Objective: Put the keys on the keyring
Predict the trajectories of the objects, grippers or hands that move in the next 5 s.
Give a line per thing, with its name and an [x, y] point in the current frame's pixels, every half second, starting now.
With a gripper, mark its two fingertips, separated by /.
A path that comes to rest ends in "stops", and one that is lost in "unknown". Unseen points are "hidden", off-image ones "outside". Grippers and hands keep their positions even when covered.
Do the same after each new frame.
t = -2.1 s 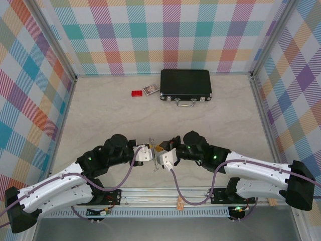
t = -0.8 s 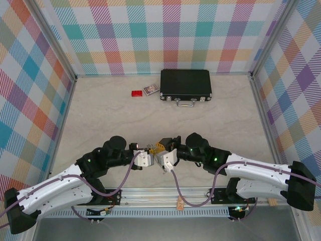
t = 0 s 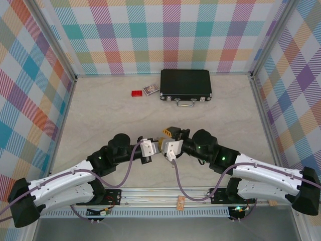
metal key holder with rings: [165, 151] [171, 145] [171, 143] [171, 143] [165, 142] [168, 142] [168, 144] [170, 144] [171, 144] [171, 145] [174, 147]
key with yellow tag: hidden [173, 138] [171, 136] [171, 136] [170, 134] [169, 131] [170, 134] [170, 134] stops
robot's left gripper: [164, 146]/[164, 146] [170, 139]/[170, 139] [169, 138]/[169, 138] [168, 137]/[168, 137] [168, 137]/[168, 137] [167, 137]/[167, 137] [168, 137]/[168, 137] [168, 137]/[168, 137] [169, 137]/[169, 137] [169, 138]/[169, 138] [171, 141]/[171, 141]
robot's right gripper: [161, 138]/[163, 132] [179, 119]/[184, 113] [179, 134]/[183, 126] [173, 138]/[176, 130] [169, 130]/[173, 123] [175, 130]/[179, 122] [174, 134]/[177, 126] [177, 132]/[181, 125] [174, 134]/[175, 130] [173, 134]/[173, 132] [171, 134]/[172, 132]

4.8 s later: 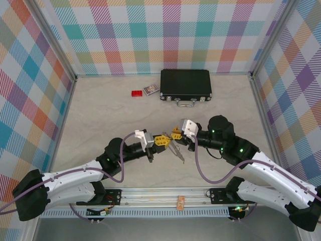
metal key holder with rings: [174, 147] [174, 147] [174, 146] [174, 143] [172, 141] [171, 141] [171, 140] [172, 140] [173, 141] stops
key with yellow tag: [172, 137] [172, 135] [173, 133] [174, 132] [173, 131] [172, 130] [172, 131] [172, 130] [174, 130] stops
robot's left gripper: [170, 140]/[170, 140] [172, 141]/[172, 141] [173, 137]/[173, 137] [171, 134]/[171, 135] [170, 133]/[170, 133] [169, 132]/[169, 132] [169, 131]/[169, 131] [170, 132]/[171, 132] stops
robot's right gripper: [172, 134]/[172, 132] [169, 134]/[170, 131] [175, 131]/[177, 126] [177, 137]/[179, 134] [175, 138]/[176, 135] stops

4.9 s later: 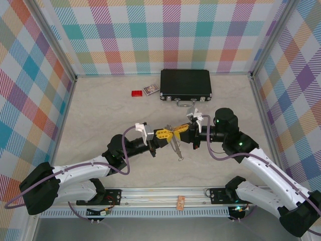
metal key holder with rings: [174, 142] [176, 141] [178, 141] [177, 141] [176, 141] [176, 142] [183, 143] [180, 143] [177, 144] [176, 140] [175, 136]
robot's left gripper: [172, 133]/[172, 133] [165, 125]/[168, 131] [158, 117]/[163, 123] [166, 110]/[172, 116] [170, 117]/[174, 122] [178, 113]/[182, 118] [172, 121]/[176, 125] [170, 122]/[174, 126] [173, 115]/[177, 119] [166, 120]/[170, 123] [164, 124]/[168, 127]
robot's right gripper: [175, 133]/[175, 133] [179, 132]/[179, 132] [181, 133]/[181, 133] [179, 134]/[179, 134] [179, 133]/[179, 133] [179, 133]/[179, 133] [179, 133]/[179, 133] [180, 134]/[180, 134] [180, 134]/[180, 134] [179, 133]/[179, 133] [178, 127]/[178, 127]

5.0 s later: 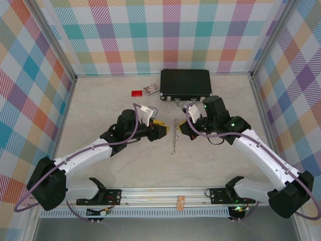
metal key holder with rings: [175, 136] [175, 136] [175, 136] [175, 136] [175, 135] [177, 137] [178, 140] [181, 142] [184, 144] [178, 146] [173, 147]
key with yellow tag: [178, 126] [178, 127] [178, 127] [179, 127] [180, 126] [180, 128] [181, 130] [181, 132] [180, 134] [178, 136] [177, 137]
robot's left gripper: [164, 124]/[168, 127] [164, 124]/[168, 127] [168, 123]/[171, 125] [172, 126]/[175, 128] [173, 121]/[176, 124] [170, 119]/[175, 122] [176, 118]/[182, 122] [174, 123]/[179, 126] [171, 125]/[176, 128] [170, 123]/[175, 127] [175, 115]/[180, 117]
robot's right gripper: [178, 127]/[178, 127] [179, 129]/[179, 129] [178, 127]/[178, 127] [180, 126]/[180, 126] [181, 125]/[181, 125] [181, 127]/[181, 127] [181, 132]/[181, 132] [182, 134]/[182, 134] [182, 134]/[182, 134] [180, 135]/[180, 135] [178, 138]/[178, 138]

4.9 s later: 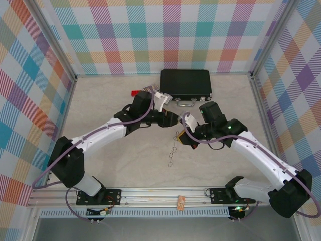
metal key holder with rings: [174, 148] [173, 143] [173, 140] [173, 140] [173, 140] [174, 140] [176, 137] [178, 135] stops
key with yellow tag: [177, 138] [176, 134] [176, 132] [176, 130] [176, 129] [176, 128] [177, 127] [179, 125] stops
robot's left gripper: [174, 116]/[179, 118] [168, 119]/[173, 122] [164, 129]/[168, 131] [170, 127]/[172, 130] [171, 129]/[173, 132] [174, 130]/[174, 130] [174, 128]/[174, 128] [177, 125]/[177, 125] stops
robot's right gripper: [178, 138]/[178, 138] [177, 133]/[177, 133] [176, 132]/[176, 132] [175, 131]/[175, 131] [176, 130]/[176, 130] [177, 130]/[177, 130] [177, 130]/[178, 128] [180, 130]/[185, 125] [186, 134]/[191, 129] [181, 133]/[186, 127] [179, 130]/[182, 124]

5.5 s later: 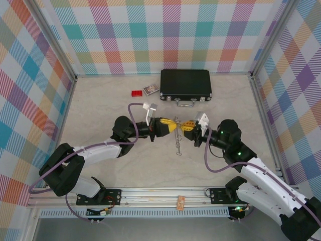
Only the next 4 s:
metal key holder with rings: [178, 135] [179, 137] [179, 139] [179, 139] [178, 135] [173, 136] [164, 133] [160, 133] [163, 136]
key with yellow tag: [181, 125] [181, 123] [183, 120] [183, 119] [189, 116] [190, 120] [186, 136] [184, 147] [184, 149]
robot's left gripper: [176, 125]/[176, 125] [177, 126]/[177, 126] [178, 129]/[178, 129] [178, 129]/[178, 129] [176, 127]/[176, 127] [174, 124]/[174, 124] [164, 122]/[164, 122] [157, 126]/[157, 126] [160, 128]/[160, 128]
robot's right gripper: [181, 127]/[182, 126] [183, 126]/[183, 126] [185, 122]/[185, 122] [184, 121]/[184, 121] [191, 117]/[191, 117] [192, 119]/[192, 119] [187, 137]/[187, 137] [184, 146]/[185, 145] [182, 138]/[186, 135]

